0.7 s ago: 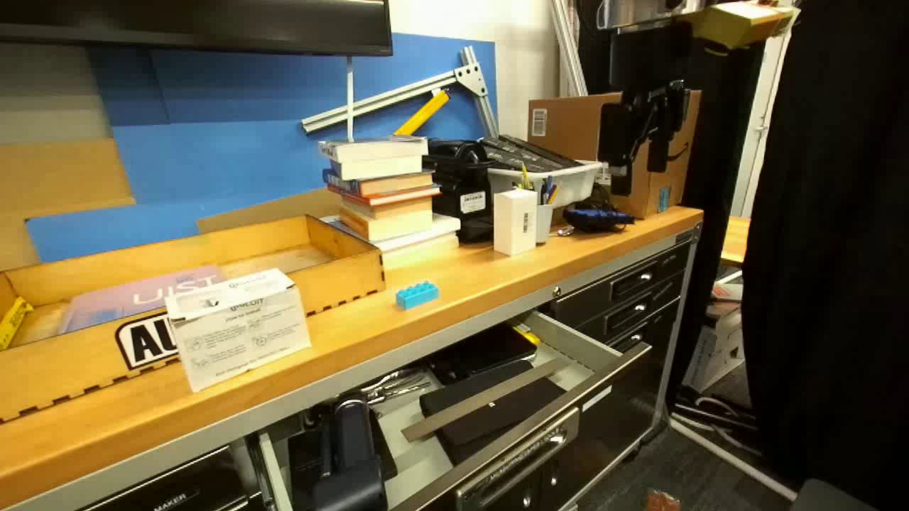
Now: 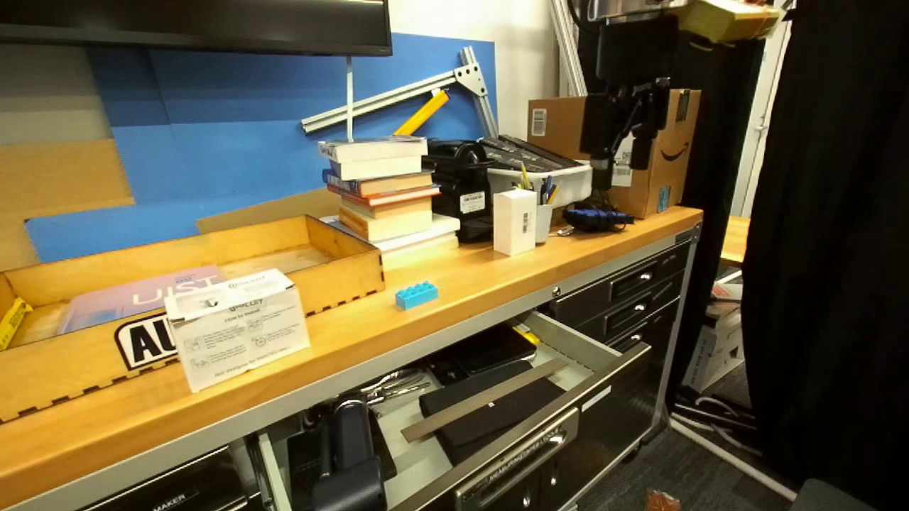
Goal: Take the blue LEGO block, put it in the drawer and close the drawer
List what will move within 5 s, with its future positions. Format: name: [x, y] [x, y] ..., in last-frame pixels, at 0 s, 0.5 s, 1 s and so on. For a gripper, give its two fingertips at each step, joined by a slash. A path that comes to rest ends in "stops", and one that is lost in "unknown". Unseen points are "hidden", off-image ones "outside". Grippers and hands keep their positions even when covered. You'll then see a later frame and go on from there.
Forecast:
blue LEGO block: [416, 295] [416, 295] [416, 295] [416, 295] [417, 294] [432, 311] [462, 351] [492, 392] [506, 410] stops
gripper: [638, 169]/[604, 188] [493, 213]/[452, 228] [428, 255]/[385, 277] [435, 268]/[393, 290] [443, 283]/[403, 305] [437, 286]/[406, 302] [503, 318]/[472, 336] [521, 376]/[489, 399] [536, 367]/[492, 399] [609, 377]/[565, 414] [597, 410]/[558, 456]

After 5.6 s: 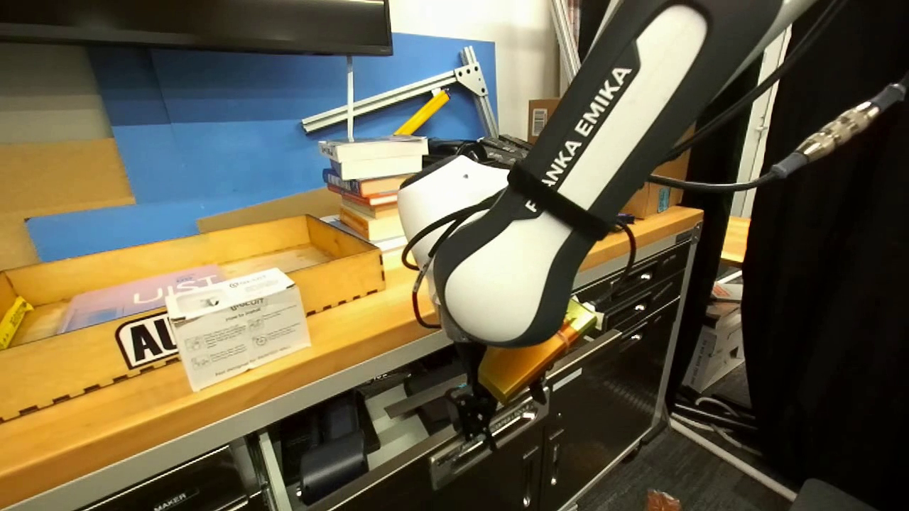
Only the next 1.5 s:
black metal drawer with silver handle: [433, 409] [413, 403] [396, 399] [396, 399]
gripper: [538, 402]/[493, 445] [478, 371]/[430, 404] [455, 363]/[406, 390] [444, 315]/[392, 341]

